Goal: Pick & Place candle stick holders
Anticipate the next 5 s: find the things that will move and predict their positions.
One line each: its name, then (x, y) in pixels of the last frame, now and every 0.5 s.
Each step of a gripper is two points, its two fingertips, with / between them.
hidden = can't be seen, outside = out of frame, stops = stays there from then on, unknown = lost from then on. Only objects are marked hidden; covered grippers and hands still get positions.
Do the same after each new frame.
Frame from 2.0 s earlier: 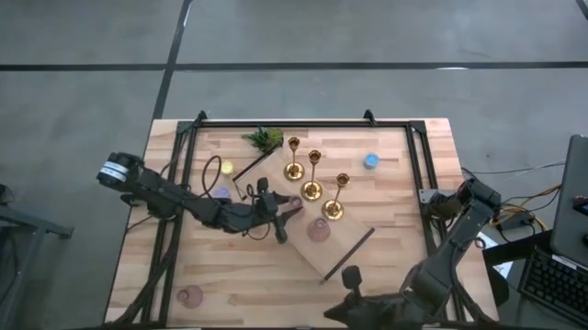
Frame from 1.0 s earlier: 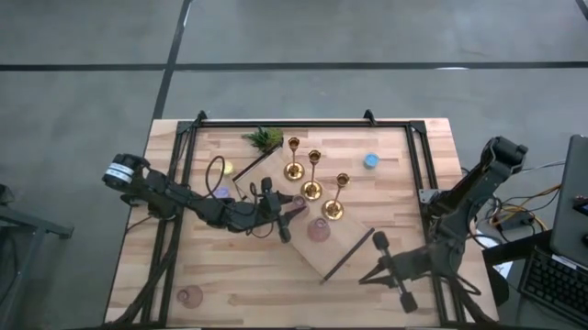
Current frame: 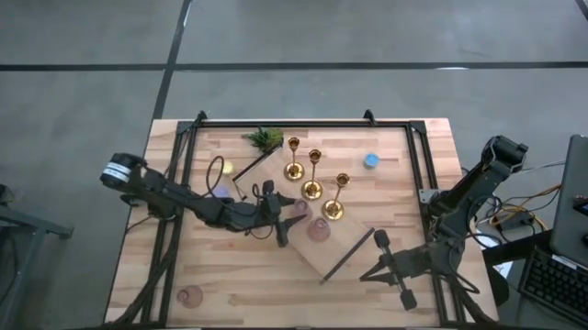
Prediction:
robot's left gripper: (302, 200)/(306, 213) (281, 202)/(285, 216) (241, 223)/(241, 237) (215, 259)/(216, 271) (195, 293)/(199, 301) (182, 303)/(188, 311) (177, 305)/(183, 313) (182, 291)/(188, 299) (190, 286)/(197, 293) (193, 282)/(197, 287) (199, 278)/(200, 281)

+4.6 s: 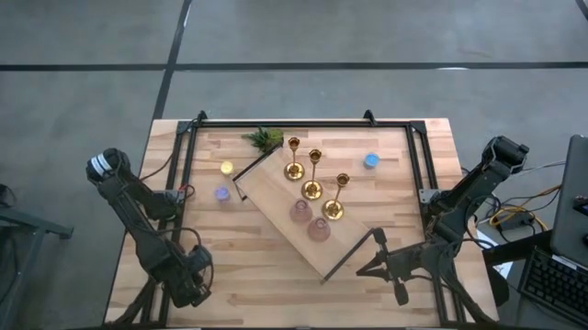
pink glass candle holder: hidden hidden hidden (224, 283) (240, 278) (283, 274) hidden hidden (328, 193) (321, 188) (317, 186)
robot's left gripper: (195, 282)/(197, 285) (199, 277)/(200, 280) (201, 271)/(202, 272) (209, 275)/(209, 276) (213, 277)/(213, 277) (229, 273)/(229, 273) (245, 269)/(246, 271) (251, 262)/(252, 264) (253, 257)/(254, 259) stops
robot's right gripper: (356, 274)/(356, 274) (355, 271)/(355, 271) (354, 271)/(354, 271) (354, 271)/(354, 271) (354, 270)/(354, 270) (354, 270)/(354, 270) (354, 270)/(354, 270) (356, 265)/(356, 265) (359, 245)/(359, 245) stops

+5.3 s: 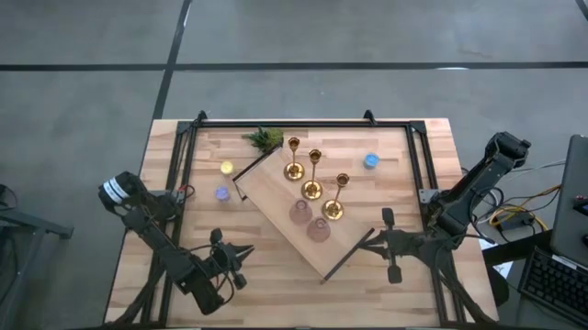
robot's left gripper: (252, 248)/(253, 250) (257, 222)/(265, 231) (263, 205)/(274, 216) (271, 200)/(283, 210) (272, 205)/(283, 215) (270, 217)/(282, 229) stops
robot's right gripper: (358, 246)/(358, 246) (358, 246)/(358, 246) (358, 246)/(358, 245) (358, 246)/(358, 246) (361, 247)/(361, 246) (373, 200)/(373, 200) (379, 178)/(379, 178) (373, 165)/(373, 165) (357, 153)/(357, 153) (342, 148)/(343, 147) (338, 149)/(339, 147)

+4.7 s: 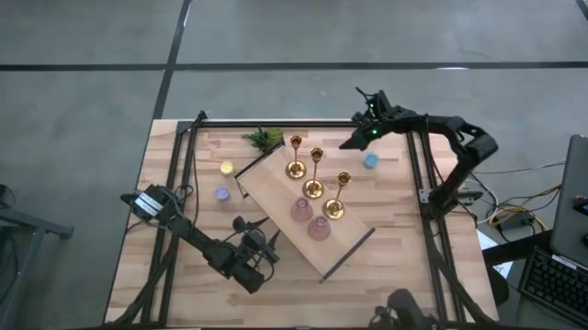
robot's left gripper: (268, 219)/(279, 230) (267, 218)/(278, 229) (268, 213)/(279, 224) (267, 206)/(279, 214) (268, 206)/(279, 215) (266, 208)/(277, 217) (266, 208)/(277, 217) (266, 208)/(277, 217) (265, 208)/(277, 217) stops
robot's right gripper: (339, 148)/(340, 147) (338, 150)/(339, 148) (339, 151)/(339, 149) (338, 150)/(339, 149) (331, 157)/(331, 154) (325, 171)/(325, 169) (320, 175)/(318, 171) (313, 174)/(311, 169) (308, 174)/(306, 168) stops

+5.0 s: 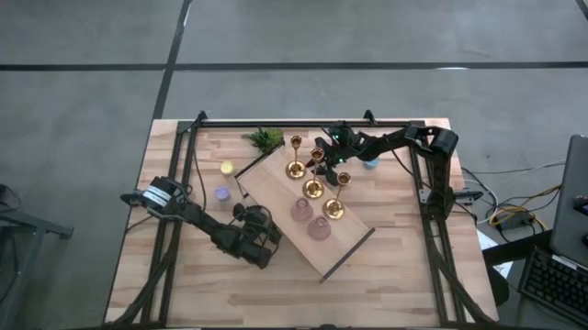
pink glass candle holder: (320, 187) (320, 187) (320, 187) hidden hidden hidden hidden hidden hidden hidden (355, 148)
robot's left gripper: (266, 204)/(278, 212) (267, 202)/(279, 209) (267, 203)/(279, 211) (267, 203)/(279, 211) (266, 201)/(279, 208) (267, 194)/(279, 200) (269, 198)/(280, 204) (268, 198)/(280, 204) (269, 201)/(280, 207) stops
robot's right gripper: (306, 173)/(305, 167) (306, 173)/(305, 166) (307, 178)/(304, 172) (305, 176)/(303, 169) (305, 176)/(303, 170) (305, 177)/(303, 170) (304, 176)/(303, 169) (304, 185)/(302, 179) (307, 182)/(307, 181) (328, 172)/(328, 172) (354, 158)/(354, 158)

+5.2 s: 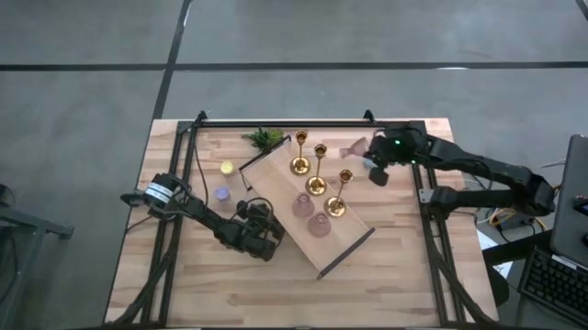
pink glass candle holder: (355, 148) (372, 150) (389, 170) (379, 213) (368, 224) (359, 232) (354, 236) (353, 237) (350, 237) (332, 245) (323, 251)
robot's left gripper: (269, 203)/(280, 209) (270, 205)/(280, 212) (270, 205)/(280, 212) (269, 205)/(280, 212) (269, 205)/(280, 212) (269, 205)/(280, 212) (269, 205)/(280, 212) (269, 205)/(280, 212) (269, 205)/(280, 212) (271, 214)/(281, 223) (266, 245)/(271, 259)
robot's right gripper: (363, 155)/(363, 155) (381, 157)/(381, 157) (397, 176)/(397, 176) (389, 213)/(389, 213) (382, 232)/(382, 232) (369, 237)/(369, 237) (365, 242)/(365, 242) (365, 243)/(365, 243) (363, 242)/(363, 241) (343, 250)/(343, 250) (331, 260)/(331, 260)

